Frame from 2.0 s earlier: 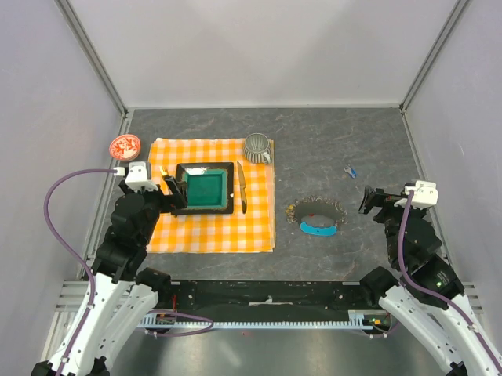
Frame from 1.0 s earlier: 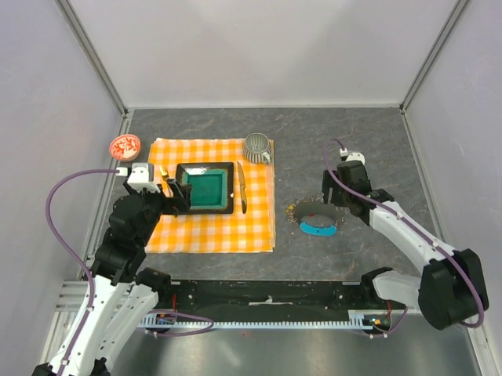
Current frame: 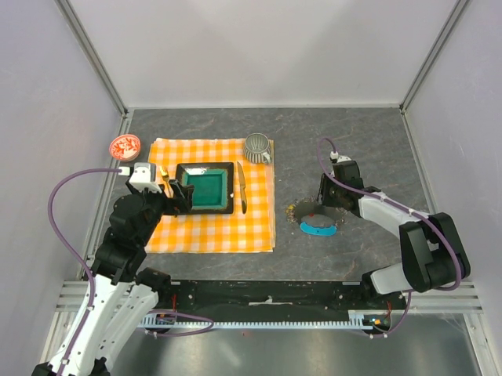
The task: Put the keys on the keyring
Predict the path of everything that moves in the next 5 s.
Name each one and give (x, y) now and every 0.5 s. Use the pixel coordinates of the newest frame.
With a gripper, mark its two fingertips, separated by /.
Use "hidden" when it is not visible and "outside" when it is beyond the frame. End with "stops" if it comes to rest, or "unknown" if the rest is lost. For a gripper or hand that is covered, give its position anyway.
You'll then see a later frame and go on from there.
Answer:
robot's right gripper: (319, 199)/(327, 200) (318, 199)/(321, 199) (318, 199)/(318, 199) (304, 202)/(310, 201) (315, 197)/(320, 197) (314, 195)/(318, 194) (310, 194)/(313, 193) (309, 194)/(311, 193) (308, 195)/(310, 195) (309, 199)/(312, 199) (308, 201)/(312, 201)

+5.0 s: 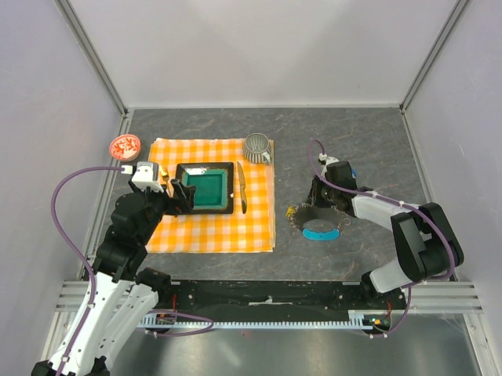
large metal keyring with blue handle: (318, 220) (318, 220) (318, 220) (318, 220) (318, 220) (319, 220) (326, 227) (332, 234) stops
robot's left gripper: (168, 185)/(194, 186) (173, 186)/(199, 187) (189, 190)/(212, 194) (208, 200)/(229, 204) (267, 195)/(286, 200) (298, 193)/(316, 198) (310, 218)/(325, 228) (302, 224)/(317, 236) (304, 233)/(313, 241) (310, 249)/(314, 253) (309, 237)/(313, 241)
robot's right gripper: (308, 201)/(312, 201) (305, 197)/(313, 196) (306, 222)/(324, 221) (293, 242)/(310, 242) (334, 191)/(357, 195) (347, 194)/(370, 202) (348, 194)/(371, 202) (348, 193)/(371, 201) (345, 194)/(368, 201) stops

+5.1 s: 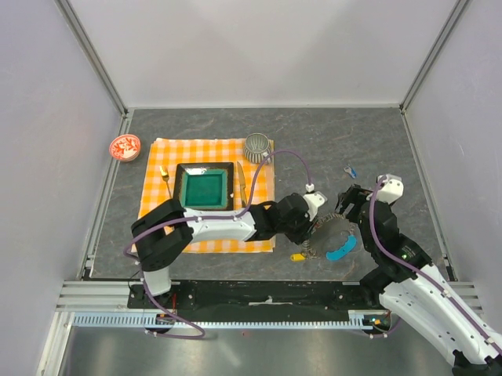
large metal keyring with blue handle: (330, 237) (330, 237) (333, 238) (335, 240) (335, 240) (335, 240) (335, 239) (324, 226) (305, 206) (305, 208) (309, 213)
robot's left gripper: (305, 232)/(310, 237) (302, 228)/(307, 235) (309, 230)/(313, 237) (312, 235)/(312, 235) (299, 228)/(299, 228) (277, 204)/(286, 211) (274, 203)/(282, 211) (272, 202)/(280, 209) (281, 192)/(289, 201) (293, 191)/(298, 207) (305, 218)/(308, 230)
robot's right gripper: (341, 194)/(365, 200) (338, 195)/(362, 201) (337, 197)/(360, 201) (334, 199)/(357, 202) (320, 213)/(339, 213) (321, 225)/(331, 224) (320, 228)/(328, 228) (321, 225)/(321, 225) (317, 199)/(317, 199) (320, 203)/(320, 203) (319, 210)/(319, 210)

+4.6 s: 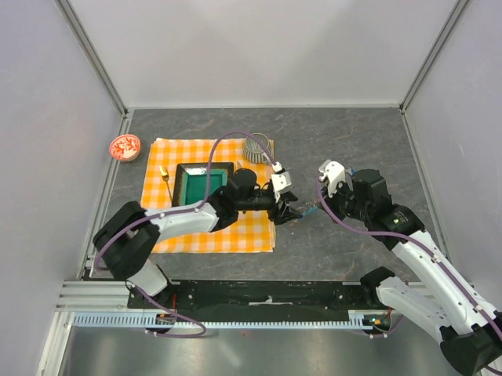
large metal keyring with blue handle: (307, 209) (309, 215) (312, 221) (316, 226) (319, 224) (322, 222) stops
robot's left gripper: (298, 200)/(302, 215) (309, 228)/(312, 238) (308, 236)/(310, 242) (304, 228)/(307, 236) (293, 223)/(298, 230) (287, 224)/(292, 231) (304, 219)/(306, 221) (306, 225)/(307, 226) (298, 219)/(302, 221) (295, 223)/(301, 226) (296, 224)/(302, 227)
robot's right gripper: (319, 204)/(319, 204) (319, 210)/(319, 210) (316, 209)/(316, 209) (316, 214)/(316, 214) (315, 207)/(315, 207) (317, 207)/(323, 204) (326, 190)/(348, 189) (329, 192)/(351, 192) (327, 193)/(348, 192) stops

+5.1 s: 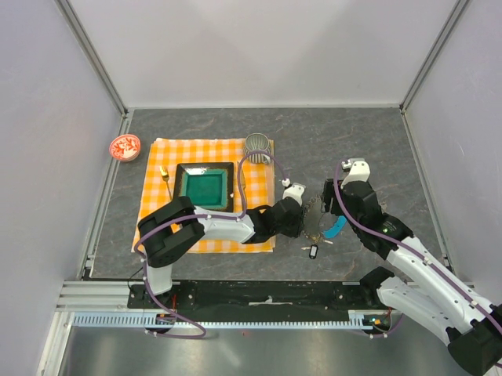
robot's left gripper: (296, 224)/(303, 227) (300, 225)/(306, 227) (304, 228)/(304, 228) (297, 221)/(297, 221) (298, 214)/(298, 214) (291, 210)/(296, 213) (290, 215)/(294, 218) (289, 219)/(291, 221) stops
robot's right gripper: (324, 194)/(345, 194) (323, 195)/(344, 194) (323, 196)/(343, 194) (320, 197)/(340, 195) (318, 198)/(338, 196) stops

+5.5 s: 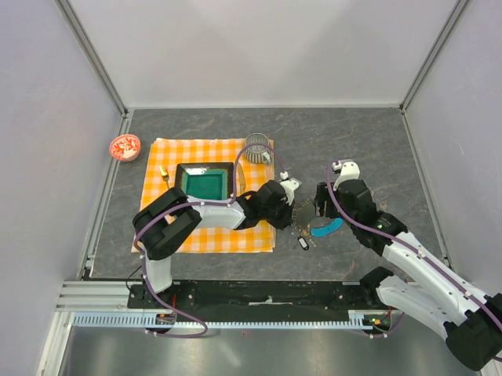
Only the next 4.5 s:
large metal keyring with blue handle: (317, 216) (318, 216) (315, 216) (317, 209) (311, 210) (303, 214) (297, 216) stops
robot's left gripper: (291, 223)/(291, 223) (292, 223)/(292, 223) (291, 219)/(291, 219) (297, 203)/(297, 203) (309, 197)/(309, 197) (302, 199)/(302, 199) (296, 202)/(296, 202) stops
robot's right gripper: (316, 200)/(335, 198) (316, 200)/(335, 198) (318, 199)/(338, 197) (326, 196)/(347, 194) (334, 191)/(354, 187) (328, 179)/(348, 176) (343, 168)/(358, 167) (352, 162)/(357, 161) (350, 166)/(355, 165) (350, 168)/(353, 167)

